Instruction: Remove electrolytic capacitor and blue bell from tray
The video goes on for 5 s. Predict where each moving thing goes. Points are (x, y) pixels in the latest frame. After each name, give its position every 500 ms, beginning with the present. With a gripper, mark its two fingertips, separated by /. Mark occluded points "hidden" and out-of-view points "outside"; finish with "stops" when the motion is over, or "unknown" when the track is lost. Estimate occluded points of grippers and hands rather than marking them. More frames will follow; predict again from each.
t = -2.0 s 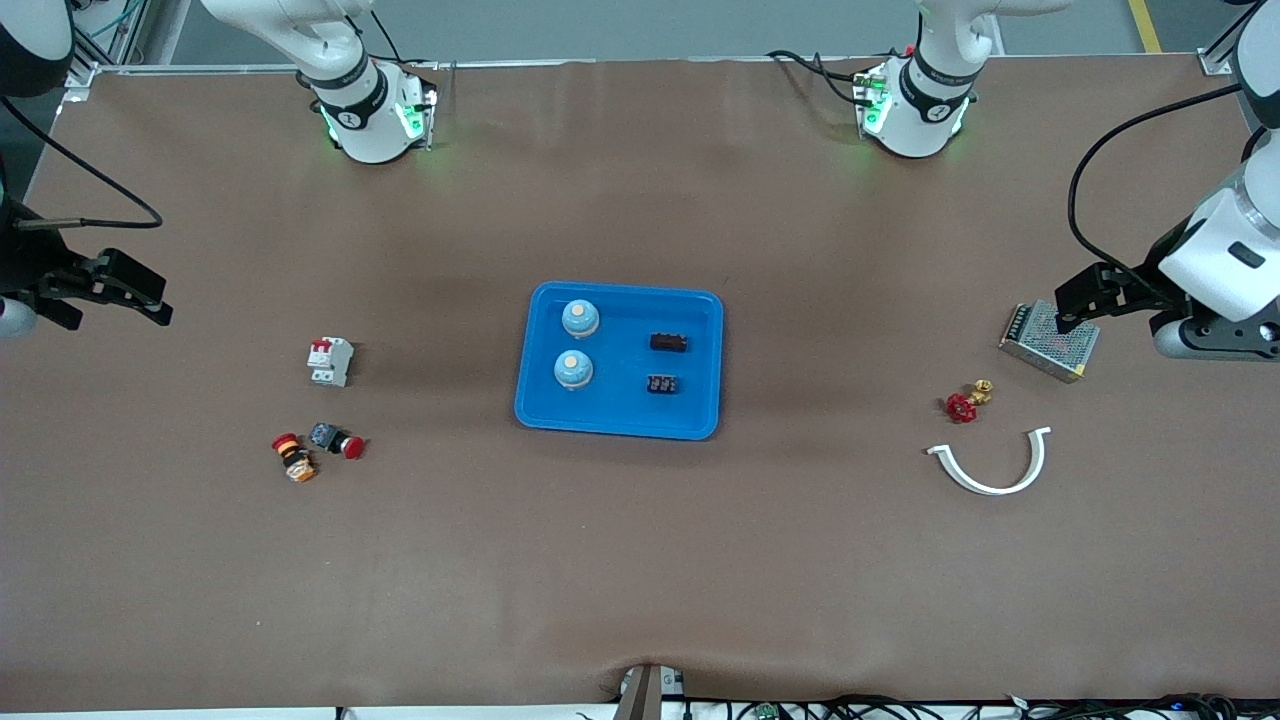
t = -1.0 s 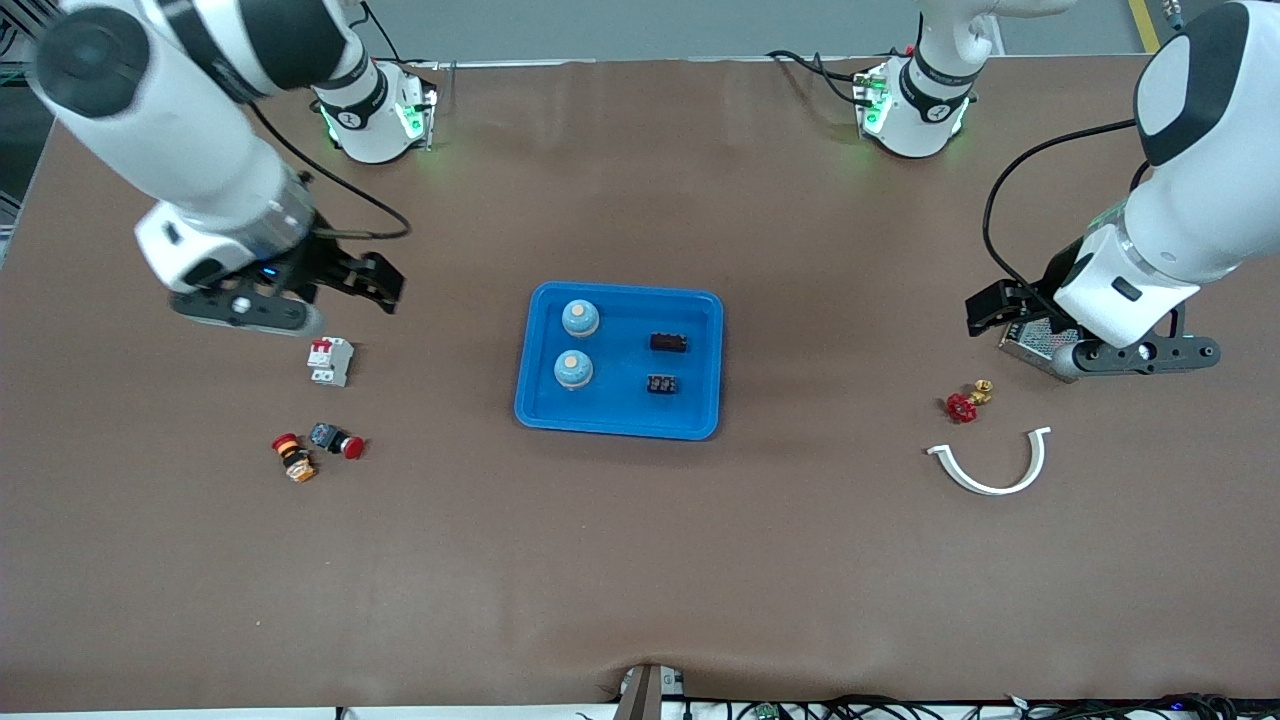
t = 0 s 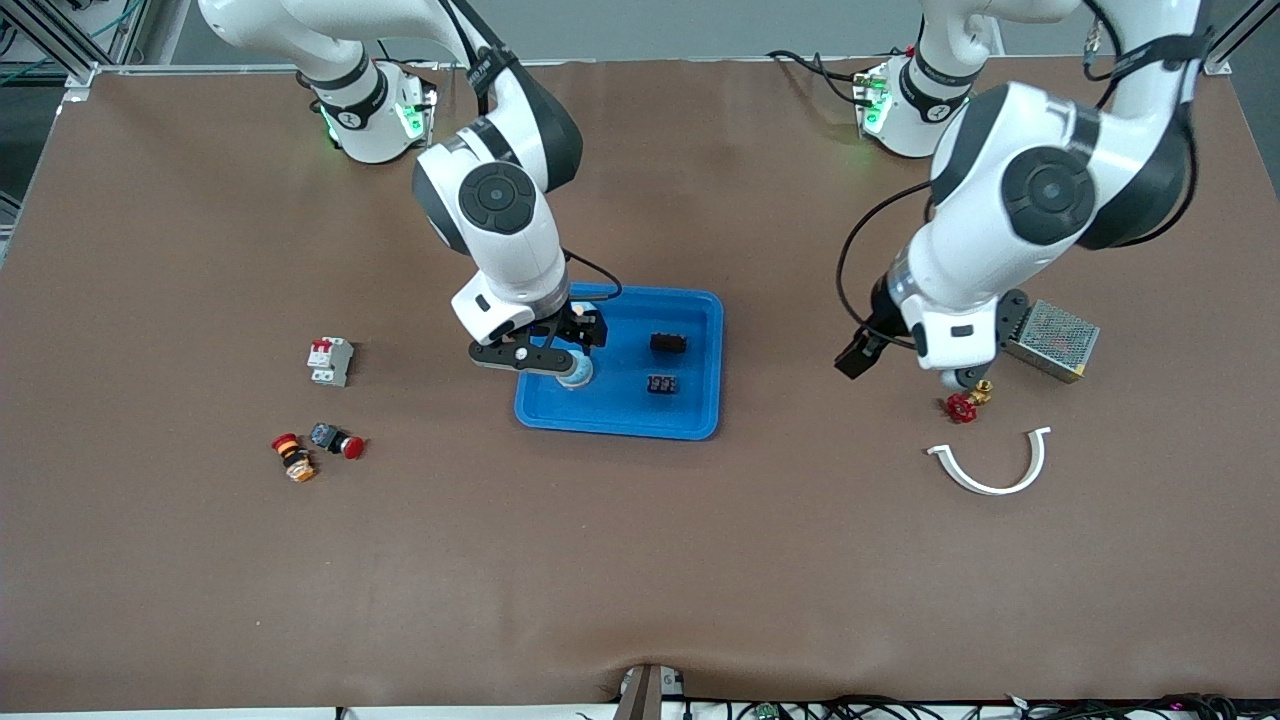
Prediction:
robot's left gripper: (845, 362)/(882, 311) (781, 382)/(800, 324) (748, 399)/(750, 341) (706, 406)/(707, 351) (681, 408)/(685, 354) (661, 405)/(667, 355) (659, 408)/(665, 359) (659, 412)/(665, 363) (654, 408)/(661, 359) (655, 408)/(660, 364) (657, 400)/(660, 379)
robot's right gripper: (525, 342)/(585, 349) (523, 349)/(580, 354) (531, 364)/(586, 368) (543, 366)/(595, 368) (545, 370)/(596, 372) (548, 369)/(599, 371) (549, 370)/(600, 370) (547, 372)/(597, 371) (551, 373)/(593, 372) (554, 374)/(590, 373) (535, 363)/(573, 362)

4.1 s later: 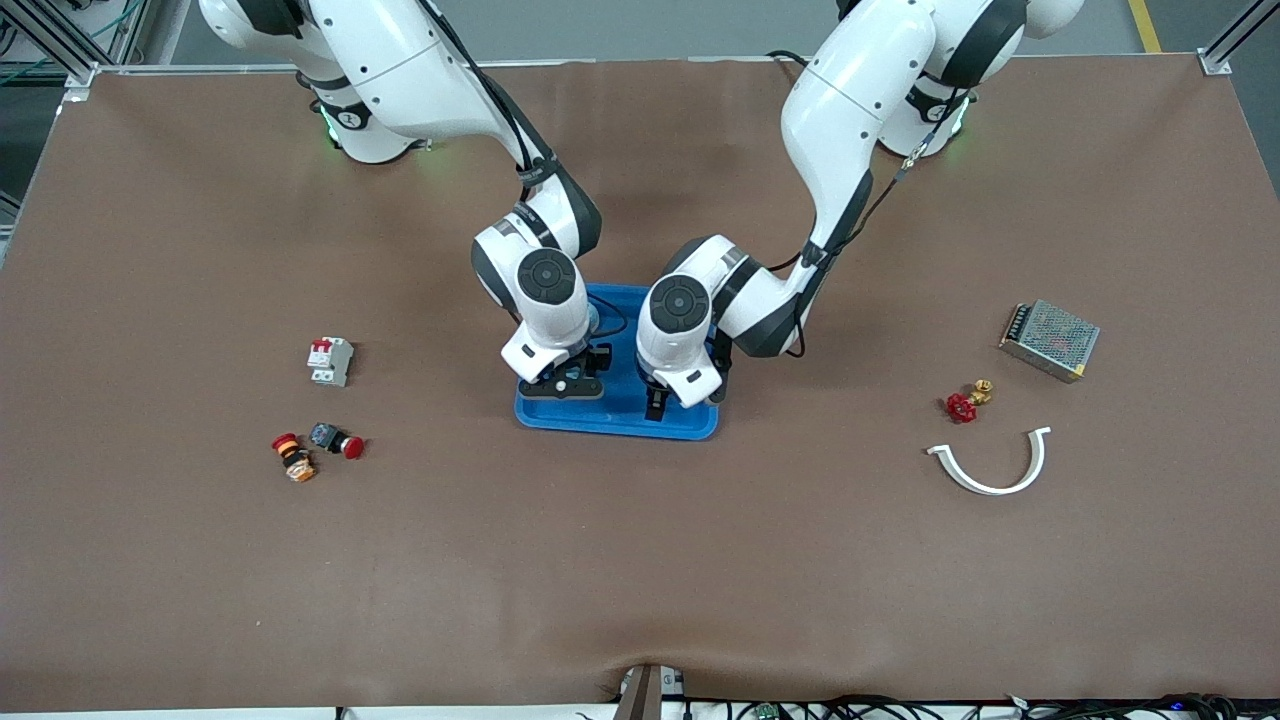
blue bell: hidden hidden hidden (408, 387) (266, 400) (237, 391) stops
robot's left gripper: (654, 408)/(661, 359) (655, 408)/(660, 365) (658, 400)/(660, 382) (664, 406)/(666, 389) (667, 398)/(672, 380) (681, 405)/(694, 389) (732, 402)/(751, 393) (798, 376)/(818, 375) (857, 373)/(877, 376) (843, 367)/(862, 370) (835, 367)/(854, 371)
robot's right gripper: (553, 373)/(591, 373) (554, 373)/(590, 373) (524, 362)/(563, 361) (379, 389)/(422, 375) (248, 411)/(285, 386) (220, 403)/(251, 376) stops

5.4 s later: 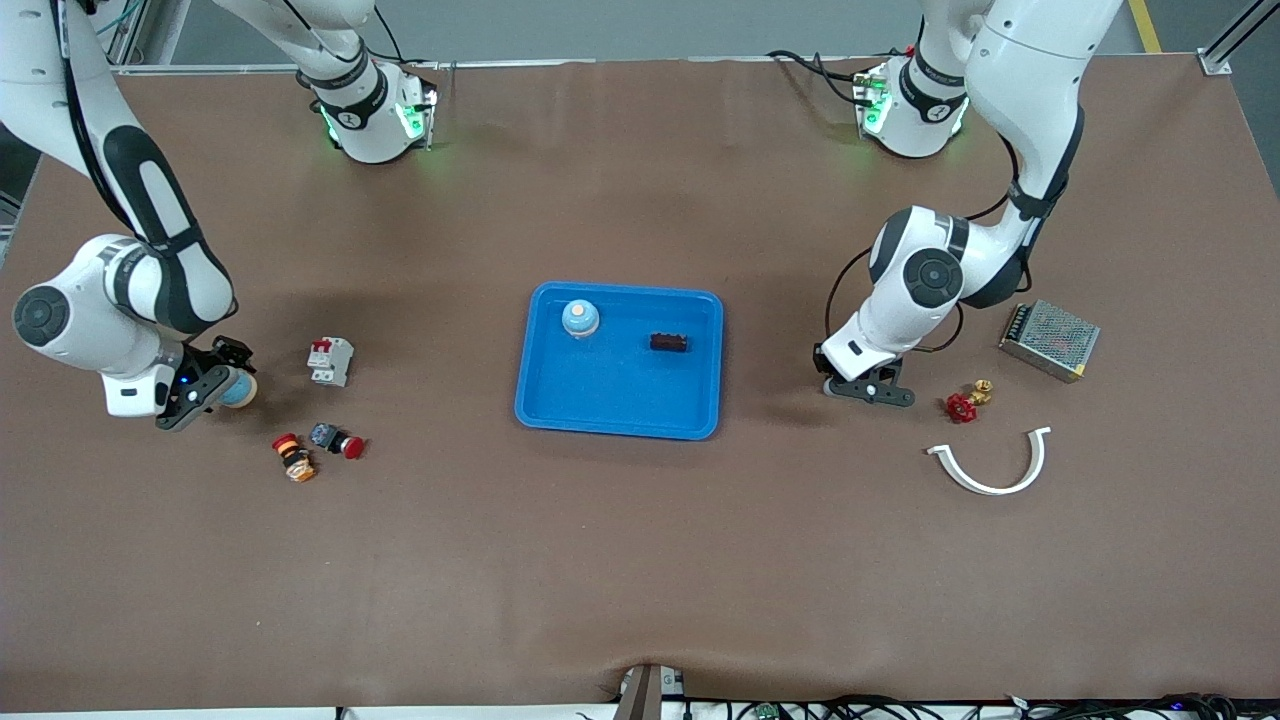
robot's left gripper: (829, 378)/(848, 381) (829, 381)/(847, 384) (828, 382)/(847, 385) (815, 388)/(858, 391) (813, 393)/(865, 392) (801, 405)/(845, 380) (781, 404)/(804, 360) (758, 393)/(769, 344) (747, 390)/(748, 339) (727, 385)/(721, 336) (697, 374)/(692, 326)
robot's right gripper: (208, 406)/(248, 370) (193, 386)/(246, 354) (262, 351)/(324, 331) (378, 316)/(440, 313) (467, 302)/(525, 308) (530, 311)/(582, 320) (550, 317)/(600, 323) (555, 313)/(605, 319) (555, 317)/(604, 323) (559, 317)/(607, 322) (566, 319)/(600, 323)

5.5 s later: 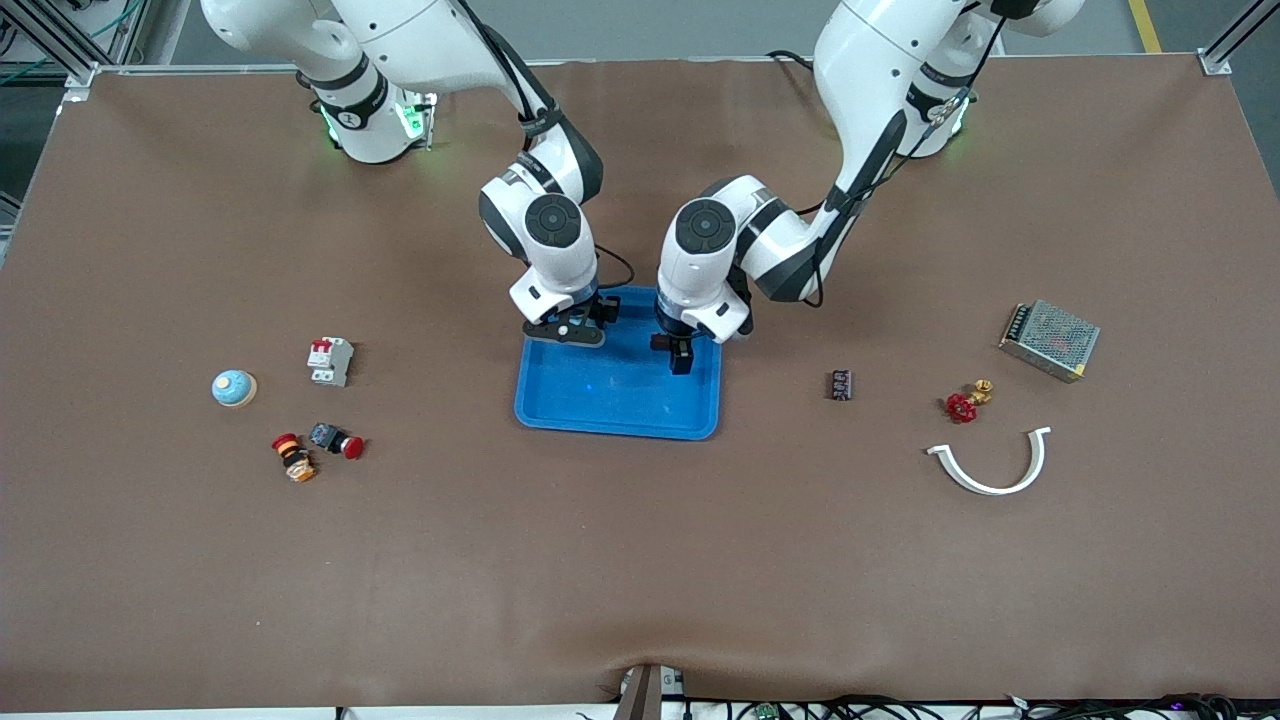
blue bell: hidden hidden (477, 356) (396, 382) (392, 386) (397, 390) stops
robot's left gripper: (675, 366)/(670, 319) (673, 361)/(670, 315) (673, 363)/(671, 317) (669, 366)/(668, 321) (665, 352)/(665, 335) (664, 351)/(665, 336) (666, 356)/(668, 341) (677, 370)/(686, 357) (708, 387)/(722, 377) (750, 403)/(767, 397) (776, 409)/(793, 407)
robot's right gripper: (566, 320)/(599, 324) (549, 323)/(583, 326) (459, 351)/(496, 347) (359, 387)/(395, 376) (375, 391)/(409, 379) (381, 394)/(415, 382) (383, 396)/(416, 384) (384, 396)/(417, 384) (376, 398)/(422, 381) (372, 389)/(423, 370) (243, 334)/(310, 315)

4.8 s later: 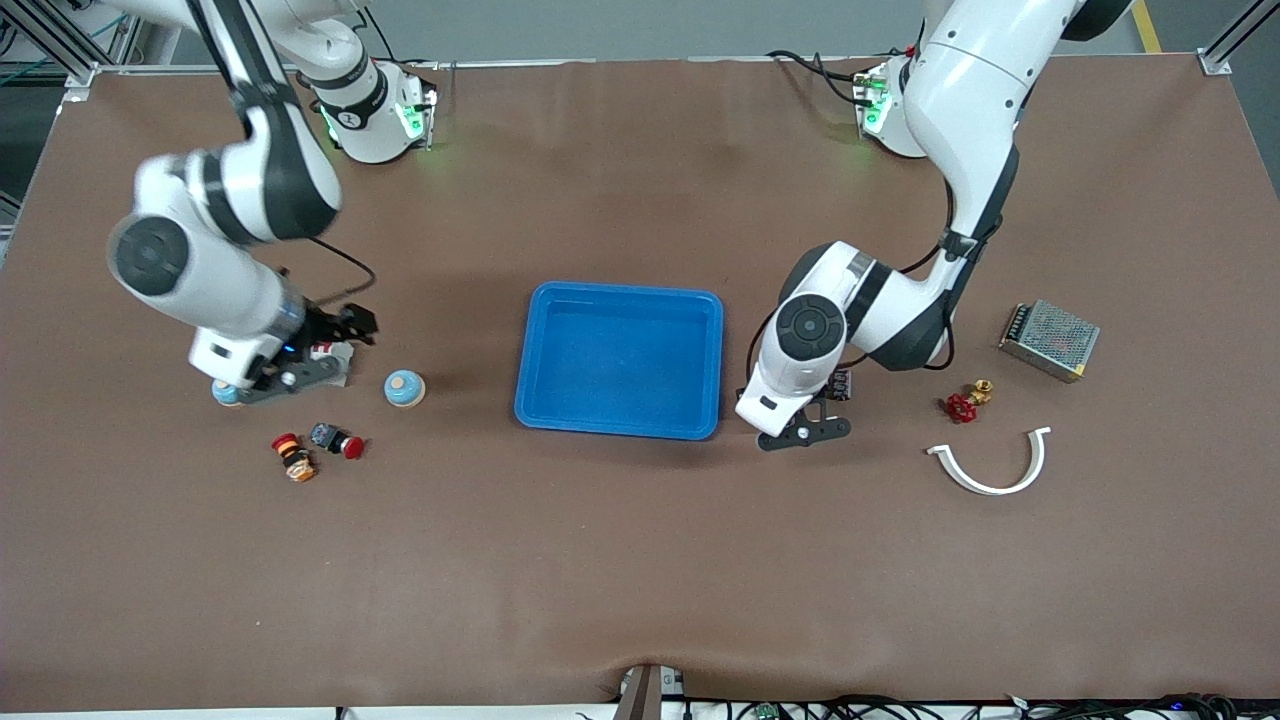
robot's left gripper: (769, 407)/(786, 404) (795, 420)/(812, 419) (831, 438)/(849, 439) (825, 448)/(843, 450) (823, 450)/(841, 452) (828, 453)/(845, 455) (828, 453)/(845, 455) (824, 452)/(848, 455) (810, 450)/(862, 454) stops
robot's right gripper: (305, 357)/(364, 338) (95, 295)/(181, 281) (78, 315)/(163, 304) (37, 316)/(120, 309) (53, 320)/(136, 311) (79, 320)/(161, 311) stops

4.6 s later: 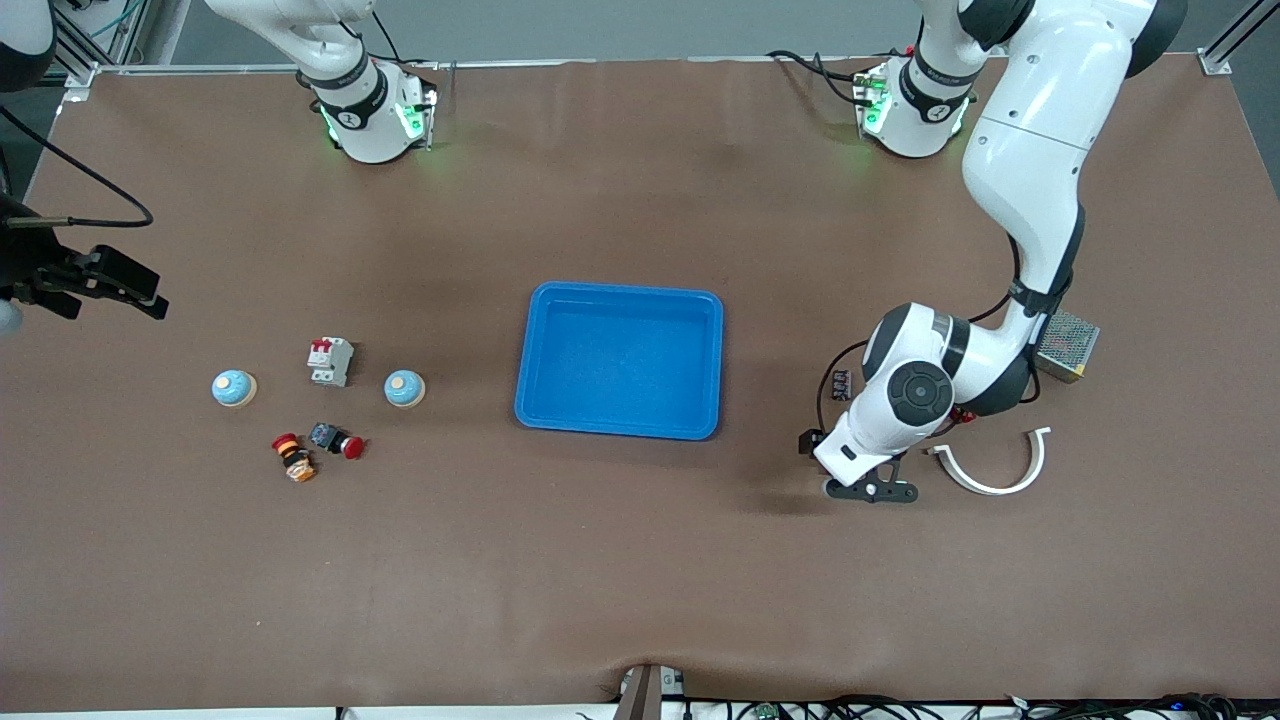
robot's left gripper: (814, 454)/(867, 457) (816, 455)/(871, 458) (820, 456)/(875, 459) (825, 458)/(880, 460) (831, 457)/(888, 458) (858, 452)/(917, 453) (889, 447)/(949, 448) (913, 440)/(974, 443) (920, 440)/(981, 441) (924, 437)/(985, 439) (938, 423)/(1001, 424)

